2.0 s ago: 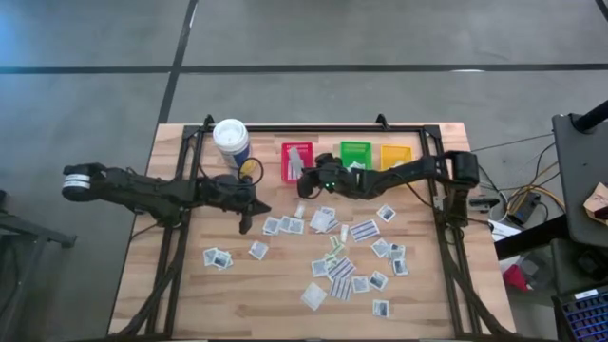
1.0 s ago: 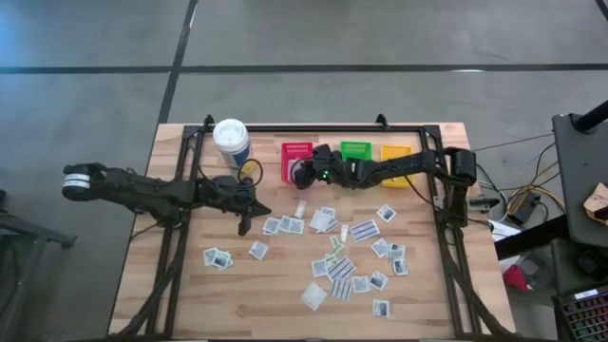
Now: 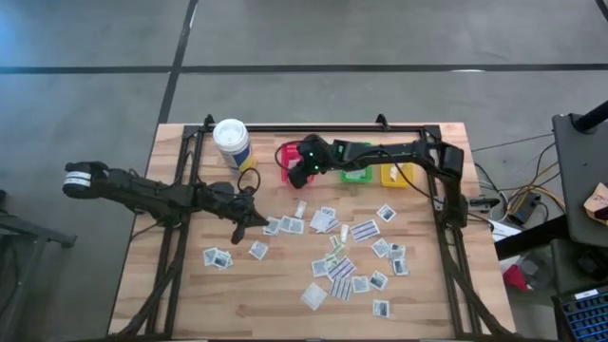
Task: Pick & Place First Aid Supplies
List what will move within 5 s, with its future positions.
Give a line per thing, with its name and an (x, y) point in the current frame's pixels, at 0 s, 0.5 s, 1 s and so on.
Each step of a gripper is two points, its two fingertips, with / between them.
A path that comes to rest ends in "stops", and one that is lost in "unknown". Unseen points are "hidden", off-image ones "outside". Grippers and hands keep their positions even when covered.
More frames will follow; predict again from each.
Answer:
robot's left gripper: (268, 223)/(268, 223) (268, 223)/(268, 223) (268, 223)/(268, 223) (263, 236)/(263, 236) (260, 228)/(260, 228) (262, 229)/(262, 229) (265, 228)/(265, 228) stops
robot's right gripper: (295, 169)/(296, 168) (299, 171)/(299, 171) (301, 161)/(301, 161) (298, 185)/(298, 185) (295, 212)/(295, 211) (287, 217)/(287, 217) (283, 220)/(284, 220) (278, 219)/(278, 219) stops

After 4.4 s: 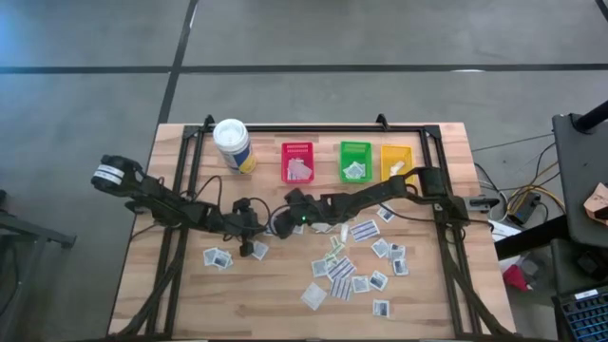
small alcohol wipe packet: (274, 224) (274, 224) (274, 224) (274, 224) (275, 224) (277, 224) (296, 213) (327, 194) (341, 178) (352, 162) (353, 166)
robot's right gripper: (277, 217)/(279, 215) (278, 220)/(281, 218) (274, 225)/(277, 223) (275, 226)/(276, 226) (276, 226)/(276, 226) (282, 219)/(282, 219) (301, 207)/(301, 207) (330, 193)/(330, 193) (347, 172)/(347, 172) (355, 165)/(355, 165) (353, 167)/(355, 167)

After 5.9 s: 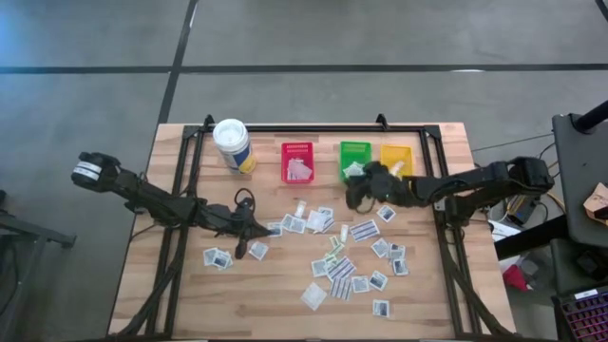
robot's left gripper: (271, 233)/(271, 233) (272, 242)/(272, 242) (285, 237)/(285, 237) (292, 236)/(292, 236) (307, 223)/(307, 223) (308, 222)/(308, 222) (306, 224)/(306, 224) stops
robot's right gripper: (344, 181)/(348, 178) (340, 202)/(342, 200) (333, 219)/(335, 217) (322, 228)/(324, 226) (321, 225)/(323, 223) (319, 222)/(321, 220) (320, 216)/(323, 215) (320, 215)/(325, 213) (319, 221)/(323, 219) (318, 223)/(320, 222) (317, 223)/(317, 223)

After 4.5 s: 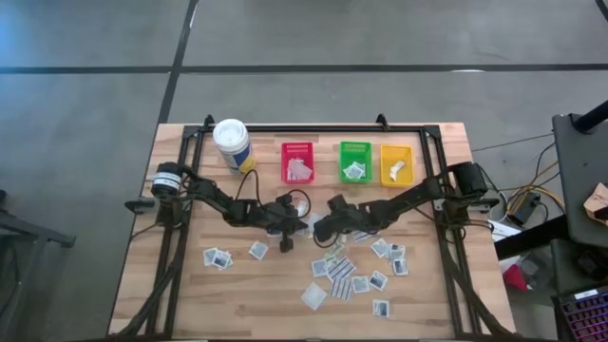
robot's left gripper: (305, 228)/(305, 228) (305, 228)/(305, 228) (305, 228)/(305, 228) (305, 228)/(305, 228) (305, 228)/(305, 228) (305, 228)/(305, 228) (304, 229)/(304, 229) (304, 229)/(304, 229) (305, 228)/(305, 228) (308, 223)/(308, 223) (293, 217)/(293, 217)

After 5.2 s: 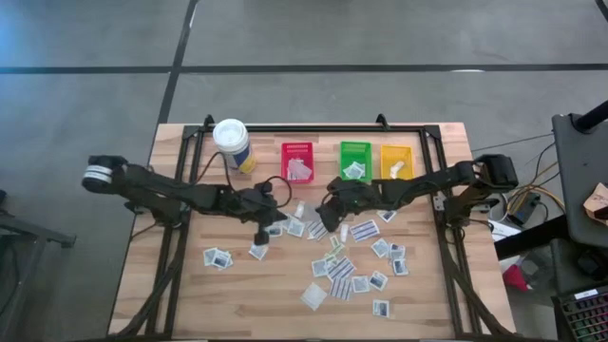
white square gauze packet: (312, 214) (307, 196) (303, 179) (298, 161) (297, 165) stops
robot's left gripper: (286, 217)/(286, 217) (277, 229)/(277, 229) (277, 232)/(277, 232) (276, 238)/(276, 238) (274, 239)/(274, 239) (268, 250)/(268, 250) (266, 256)/(266, 256) (265, 256)/(265, 256) (265, 255)/(265, 255) (265, 252)/(265, 252) (271, 241)/(271, 241)
robot's right gripper: (317, 210)/(317, 210) (313, 195)/(313, 195) (311, 170)/(311, 170) (304, 161)/(304, 161) (303, 165)/(303, 165) (296, 166)/(296, 166) (297, 161)/(300, 160) (297, 182)/(300, 179) (296, 218)/(298, 215) (296, 229)/(298, 226) (287, 228)/(291, 223)

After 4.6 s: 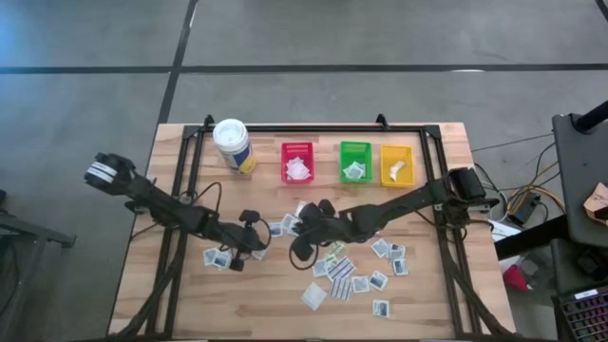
small alcohol wipe packet: (275, 229) (278, 229) (280, 230) (281, 233) stops
robot's left gripper: (266, 247)/(266, 247) (271, 238)/(271, 238) (272, 236)/(272, 236) (272, 239)/(272, 239) (272, 245)/(272, 245) (274, 244)/(274, 244) (275, 244)/(275, 244) (275, 243)/(275, 243) (275, 242)/(275, 242) (275, 242)/(275, 242) (280, 239)/(280, 239)
robot's right gripper: (294, 229)/(296, 226) (286, 226)/(290, 221) (284, 216)/(288, 211) (287, 221)/(291, 217) (288, 234)/(292, 231) (290, 222)/(294, 219) (283, 234)/(287, 231) (285, 235)/(288, 232) (284, 238)/(288, 236) stops

